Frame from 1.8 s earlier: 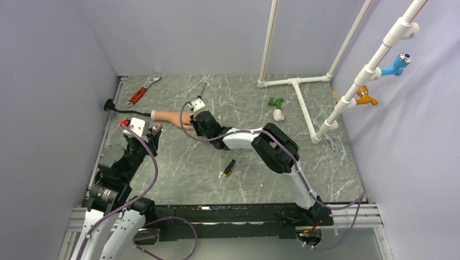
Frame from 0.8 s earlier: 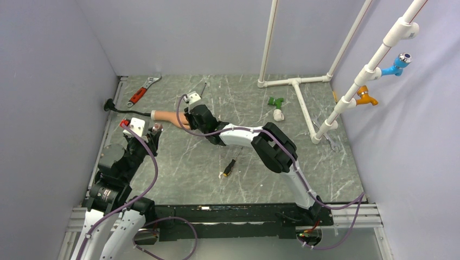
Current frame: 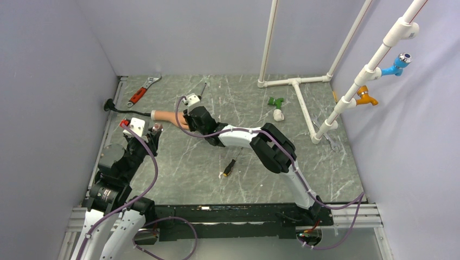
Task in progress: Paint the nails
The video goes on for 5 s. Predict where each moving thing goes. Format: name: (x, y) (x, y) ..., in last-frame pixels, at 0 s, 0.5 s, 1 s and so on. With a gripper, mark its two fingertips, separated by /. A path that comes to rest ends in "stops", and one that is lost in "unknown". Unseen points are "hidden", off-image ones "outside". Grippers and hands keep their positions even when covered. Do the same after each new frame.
pink nail polish bottle: (157, 128) (157, 128) (157, 127) (158, 127) (160, 128) (165, 129) (177, 133) (187, 137) (195, 144) (201, 151) (202, 152)
white nail polish brush cap: hidden hidden hidden hidden hidden (218, 120) (222, 126) (225, 128) (223, 122) (221, 119) (209, 129)
robot's left gripper: (156, 128)/(160, 129) (156, 128)/(160, 129) (156, 128)/(160, 129) (157, 128)/(160, 129) (159, 128)/(162, 129) (163, 129)/(167, 130) (175, 131)/(178, 133) (187, 138)/(189, 140) (194, 144)/(196, 147) (201, 151)/(201, 154) (201, 151)/(202, 154)
robot's right gripper: (187, 119)/(189, 118) (190, 122)/(192, 121) (192, 122)/(194, 121) (196, 122)/(198, 121) (204, 115)/(206, 114) (219, 119)/(221, 118) (228, 122)/(230, 121) (224, 126)/(225, 124) (223, 121)/(224, 119) (220, 117)/(220, 114) (205, 130)/(205, 127)

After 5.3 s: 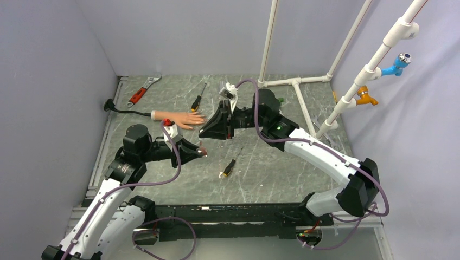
robot's right gripper: (199, 133)/(199, 131) (197, 135)/(198, 133) (197, 137)/(197, 135) (197, 138)/(197, 136) (198, 139)/(199, 136) (198, 139)/(199, 137) stops

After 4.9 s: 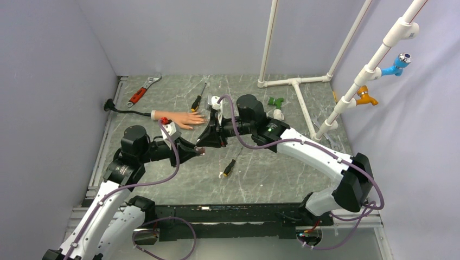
pink nail polish bottle: (200, 151) (197, 147) (194, 144) (192, 142) (194, 141) (203, 146) (205, 142) (202, 140) (201, 144) stops
white nail polish brush cap: (198, 143) (194, 139) (192, 137) (192, 134) (193, 134) (202, 139) (204, 136) (201, 134) (199, 138) stops
robot's left gripper: (198, 148)/(199, 152) (195, 145)/(196, 148) (193, 142)/(194, 145) (192, 141)/(194, 144) (192, 141)/(194, 144) (203, 146)/(203, 149) (205, 141)/(205, 145) (201, 140)/(201, 144) (200, 144)/(200, 147) stops
robot's right gripper: (197, 143)/(198, 140) (194, 139)/(195, 136) (191, 136)/(193, 134) (190, 140)/(195, 134) (197, 144)/(205, 129) (214, 152)/(212, 134) (208, 143)/(206, 127) (208, 140)/(208, 122) (198, 145)/(197, 132) (197, 142)/(197, 136) (196, 140)/(196, 137)

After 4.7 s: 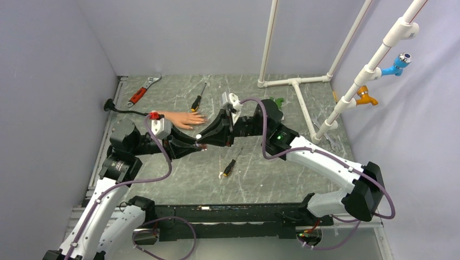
pink nail polish bottle: (201, 145) (198, 141) (195, 136) (192, 133) (196, 136) (201, 143) (203, 148) (203, 147) (202, 146) (199, 142) (197, 137)
white nail polish brush cap: (198, 138) (195, 134) (193, 130) (191, 126) (195, 129) (200, 137) (202, 141) (202, 141) (200, 140) (198, 136) (196, 131)
robot's left gripper: (200, 144)/(201, 147) (199, 142)/(199, 145) (193, 135)/(194, 138) (190, 131)/(192, 134) (193, 133)/(195, 136) (201, 145)/(202, 148) (202, 146)/(203, 150) (202, 146)/(203, 150) (202, 145)/(203, 149) (198, 140)/(200, 143) (196, 136)/(197, 139)
robot's right gripper: (197, 140)/(197, 137) (194, 138)/(194, 135) (190, 130)/(192, 127) (188, 133)/(197, 122) (206, 136)/(214, 119) (206, 148)/(204, 131) (203, 146)/(201, 135) (200, 147)/(198, 140) (197, 144)/(197, 140) (193, 137)/(195, 134) (190, 136)/(196, 126)

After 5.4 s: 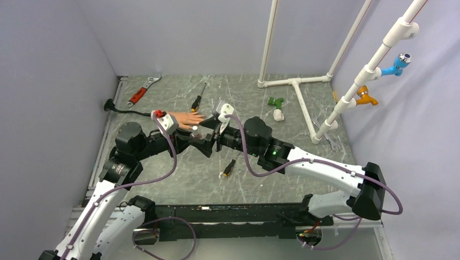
robot's left gripper: (195, 135)/(197, 138) (199, 139)/(200, 142) (201, 143)/(202, 147) (201, 143)/(202, 147) (200, 140)/(201, 143) (196, 135)/(197, 138) (195, 133)/(196, 136) (195, 134)/(197, 137) (201, 140)/(202, 143) stops
robot's right gripper: (189, 140)/(199, 123) (201, 145)/(201, 126) (199, 147)/(198, 131) (197, 141)/(197, 137) (197, 137)/(197, 133) (193, 129)/(195, 126) (191, 132)/(198, 121) (204, 131)/(210, 114) (206, 145)/(206, 128) (202, 139)/(201, 129) (200, 141)/(199, 136)

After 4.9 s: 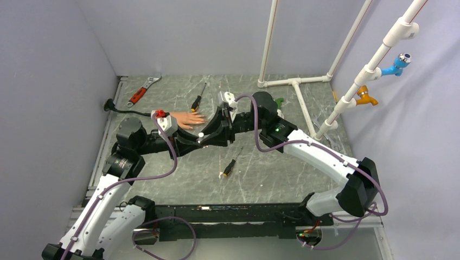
pink nail polish bottle: (202, 141) (201, 143) (194, 136) (191, 131) (192, 131) (199, 139) (203, 145) (203, 145) (201, 142) (196, 136) (195, 135)
white nail polish brush cap: (201, 136) (199, 136) (193, 129) (190, 125) (190, 125) (198, 133) (202, 139) (202, 139) (200, 135) (195, 130) (194, 129)
robot's left gripper: (202, 141)/(202, 145) (201, 142)/(202, 146) (194, 135)/(195, 138) (190, 132)/(193, 135) (189, 130)/(191, 133) (199, 139)/(200, 143) (202, 145)/(203, 148) (203, 145)/(203, 148) (201, 142)/(202, 145) (195, 136)/(197, 139) (193, 135)/(195, 138)
robot's right gripper: (201, 142)/(199, 134) (199, 138)/(198, 136) (191, 131)/(192, 129) (190, 127)/(191, 125) (193, 139)/(200, 123) (207, 142)/(206, 126) (203, 142)/(201, 129) (200, 142)/(199, 136) (198, 140)/(198, 136) (191, 132)/(193, 128) (192, 129)/(195, 126)

